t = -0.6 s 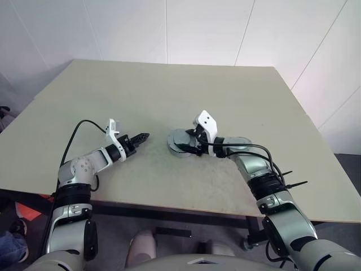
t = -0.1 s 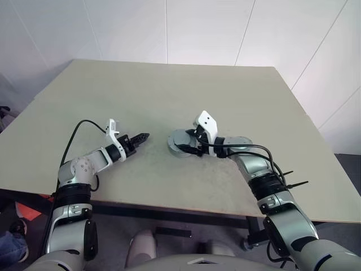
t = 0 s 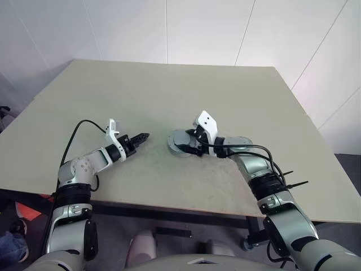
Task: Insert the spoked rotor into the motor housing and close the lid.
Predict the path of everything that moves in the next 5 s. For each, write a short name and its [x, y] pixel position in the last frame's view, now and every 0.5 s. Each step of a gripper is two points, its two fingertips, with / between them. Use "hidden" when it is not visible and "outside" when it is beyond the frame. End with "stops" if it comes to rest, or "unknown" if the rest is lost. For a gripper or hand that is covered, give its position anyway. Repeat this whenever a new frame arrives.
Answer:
left gripper: [149, 134]/[148, 137] [150, 134]/[148, 137] [150, 134]/[148, 137] [150, 135]/[148, 138] [150, 136]/[148, 138] [155, 134]/[153, 137] [175, 130]/[173, 133] [177, 137]/[175, 140] [176, 136]/[174, 139] [176, 136]/[174, 139] [173, 135]/[172, 139]
right gripper: [175, 145]/[185, 131] [176, 146]/[185, 132] [176, 146]/[186, 132] [176, 145]/[186, 131] [176, 145]/[186, 131] [176, 145]/[186, 132] [177, 146]/[186, 132] [178, 145]/[188, 131] [187, 139]/[197, 128] [199, 132]/[203, 137] [181, 138]/[188, 149]

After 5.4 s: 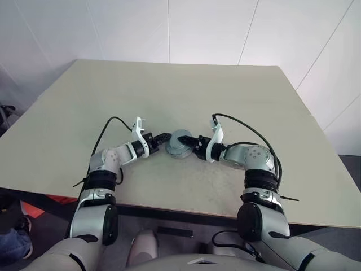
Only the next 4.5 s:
gray round lid: [180, 141] [180, 138] [173, 100] [164, 106] [162, 107] [159, 108] [153, 111] [103, 120] [98, 121] [98, 121]
gray round motor housing: [180, 146] [180, 142] [174, 104] [164, 110] [162, 111] [159, 112] [153, 115] [104, 124] [99, 125] [99, 125]
left gripper: [171, 134]/[170, 138] [166, 132]/[165, 135] [151, 115]/[149, 119] [151, 102]/[156, 115] [154, 103]/[157, 114] [152, 106]/[154, 115] [147, 108]/[148, 117] [97, 117]/[99, 126] [60, 100]/[62, 113] [132, 101]/[118, 103]
right gripper: [177, 138]/[184, 148] [178, 133]/[184, 145] [173, 95]/[178, 107] [162, 100]/[168, 111] [161, 101]/[166, 112] [163, 96]/[170, 108] [168, 86]/[177, 100] [174, 96]/[183, 110] [174, 103]/[184, 115] [199, 109]/[214, 107]

